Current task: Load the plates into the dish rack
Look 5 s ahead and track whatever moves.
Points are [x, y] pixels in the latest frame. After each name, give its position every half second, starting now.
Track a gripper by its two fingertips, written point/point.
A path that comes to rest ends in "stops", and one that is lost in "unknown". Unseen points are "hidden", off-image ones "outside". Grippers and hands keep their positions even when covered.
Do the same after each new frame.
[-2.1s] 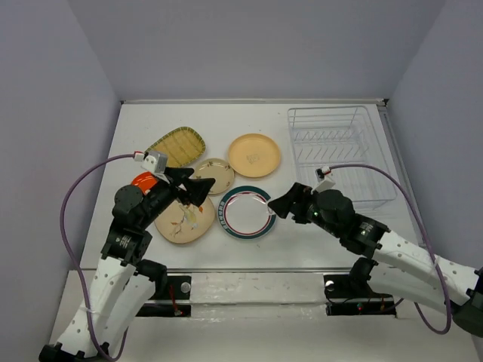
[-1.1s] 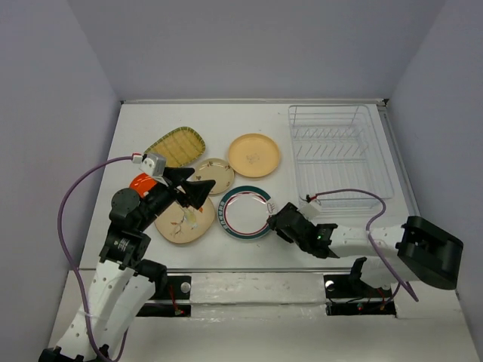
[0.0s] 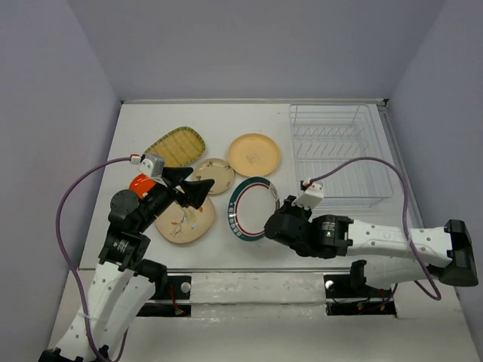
white plate with green and red rim: [254, 209] [323, 130] [373, 112] [371, 120] [365, 129] [363, 132] stops
beige plate with bird painting: [185, 216] [185, 216] [185, 216] [185, 216] [185, 216] [185, 216] [185, 216] [185, 216] [193, 218] [228, 198] [343, 92]
robot's left gripper: [193, 168]/[213, 179] [194, 169]/[214, 180] [199, 173]/[218, 187] [201, 175]/[220, 189] [200, 174]/[219, 189] [199, 174]/[219, 187] [176, 168]/[200, 173] [168, 167]/[194, 169] [169, 167]/[195, 170] [169, 167]/[194, 170] [172, 168]/[197, 174]
robot's right gripper: [277, 209]/[278, 210] [356, 122]/[357, 122] [400, 101]/[400, 101] [392, 107]/[392, 107] [384, 116]/[384, 116] [376, 102]/[395, 103] [246, 152]/[257, 151] [212, 213]/[222, 213] [204, 214]/[205, 214] [235, 205]/[235, 205] [358, 95]/[359, 95]

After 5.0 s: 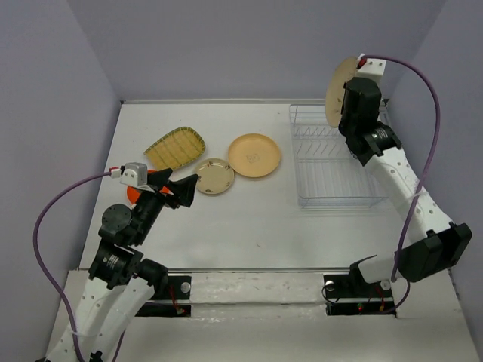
beige plate with bird painting: [343, 92] hidden [362, 122] [358, 132] stops
robot's left gripper: [172, 168]/[197, 174] [177, 170]/[201, 177] [178, 170]/[202, 177] [184, 171]/[208, 176] [189, 179]/[212, 177] [188, 181]/[207, 174] [194, 181]/[207, 175] [192, 187]/[203, 181] [196, 186]/[203, 182] [196, 188]/[196, 188] [194, 179]/[194, 179]
robot's right gripper: [359, 95]/[359, 95] [375, 104]/[376, 104] [376, 115]/[376, 115] [367, 129]/[367, 129] [349, 129]/[367, 133] [345, 116]/[369, 124] [327, 140]/[347, 146] [324, 144]/[343, 147] [319, 149]/[337, 153] [310, 154]/[327, 156] [258, 179]/[273, 175]

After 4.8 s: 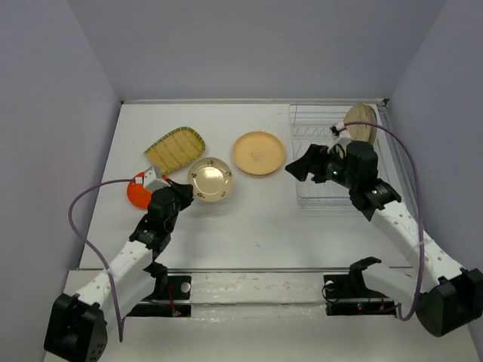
small cream floral plate: [211, 179] [223, 182] [253, 165] [335, 113] [345, 130] [345, 134] [344, 137] stops
round yellow plate: [259, 153] [259, 153] [259, 153] [259, 153] [259, 153] [259, 153] [259, 153] [259, 153] [259, 153] [250, 158] [255, 167]
robot's left gripper: [190, 185]/[190, 185] [205, 178]/[205, 178] [197, 168]/[215, 170] [183, 172]/[205, 174] [183, 172]/[205, 174] [187, 175]/[208, 175] [198, 174]/[216, 168] [212, 168]/[229, 161] [228, 158]/[239, 155] [226, 162]/[226, 162] [229, 164]/[229, 164]
robot's right gripper: [286, 166]/[301, 165] [246, 180]/[260, 176] [262, 163]/[262, 163] [357, 114]/[357, 114] [357, 126]/[357, 126] [357, 126]/[358, 126] [342, 127]/[359, 129] [316, 141]/[333, 142] [285, 171]/[299, 170] [280, 173]/[298, 172] [273, 167]/[293, 165]

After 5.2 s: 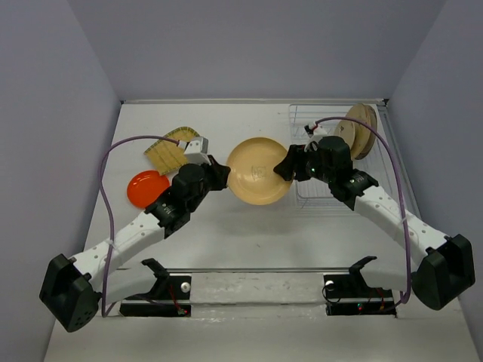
round yellow plate: [260, 171] [288, 145] [331, 118] [338, 129] [332, 131] stops
woven bamboo tray: [175, 149] [175, 149] [175, 149] [175, 149] [175, 149] [175, 149] [175, 149] [176, 149] [176, 149] [180, 146] [187, 141]
robot's left gripper: [228, 167]/[228, 167] [203, 161]/[228, 164] [190, 171]/[217, 175] [188, 171]/[215, 174] [182, 169]/[209, 170] [168, 154]/[193, 149] [141, 160]/[157, 148] [147, 154]/[162, 145] [143, 155]/[158, 147] [150, 155]/[164, 147] [163, 133]/[164, 133]
robot's right gripper: [276, 167]/[286, 166] [313, 138]/[315, 138] [357, 113]/[359, 113] [353, 122]/[354, 122] [342, 127]/[349, 127] [330, 128]/[351, 130] [301, 163]/[319, 163] [295, 169]/[310, 167] [292, 170]/[308, 167] stops

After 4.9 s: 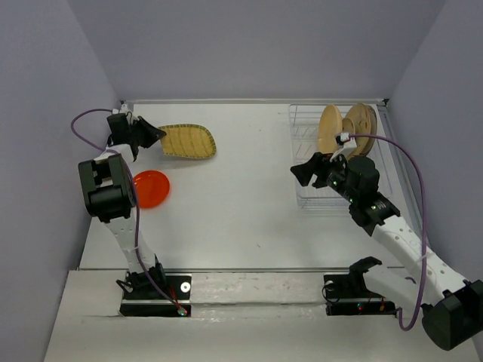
woven bamboo tray: [187, 141] [189, 143] [213, 135] [239, 149] [256, 158] [303, 122] [322, 115] [328, 126] [324, 129] [321, 132] [317, 131]
robot's left gripper: [163, 134]/[163, 134] [167, 133]/[167, 133] [186, 123]/[187, 123] [213, 133]/[214, 133] [227, 143]/[228, 143] [192, 157]/[213, 156] [174, 172]/[198, 172] [175, 171]/[200, 173] [178, 172]/[202, 174] stops
robot's right gripper: [290, 168]/[305, 165] [284, 169]/[298, 166] [277, 170]/[290, 168] [267, 165]/[278, 164] [270, 165]/[270, 165] [325, 109]/[327, 109] [335, 117]/[337, 116] [347, 118]/[348, 118] [336, 123]/[338, 123] [335, 127]/[336, 127] [327, 126]/[335, 125]

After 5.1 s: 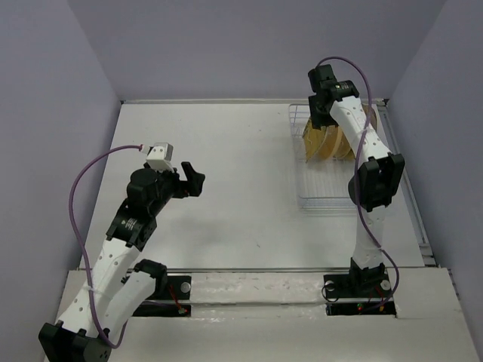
small orange plate: hidden hidden [149, 189] [149, 189] [149, 189] [169, 175] [249, 118] [302, 128] [303, 129] [304, 137] [305, 139]
robot's left gripper: [179, 174]/[203, 175] [177, 173]/[202, 174] [164, 152]/[190, 152] [121, 151]/[149, 153] [137, 167]/[165, 166] [141, 170]/[168, 168] [140, 171]/[167, 171] [142, 172]/[169, 173] [144, 174]/[170, 176] [144, 173]/[170, 176] [149, 171]/[176, 173]
robot's right gripper: [323, 127]/[337, 125] [318, 117]/[340, 116] [240, 150]/[257, 145] [174, 189]/[184, 188] [158, 191]/[164, 192] [174, 190]/[174, 190] [289, 111]/[289, 111] [321, 123]/[321, 123] [321, 124]/[321, 124] [310, 131]/[312, 130] [307, 120]/[330, 121]

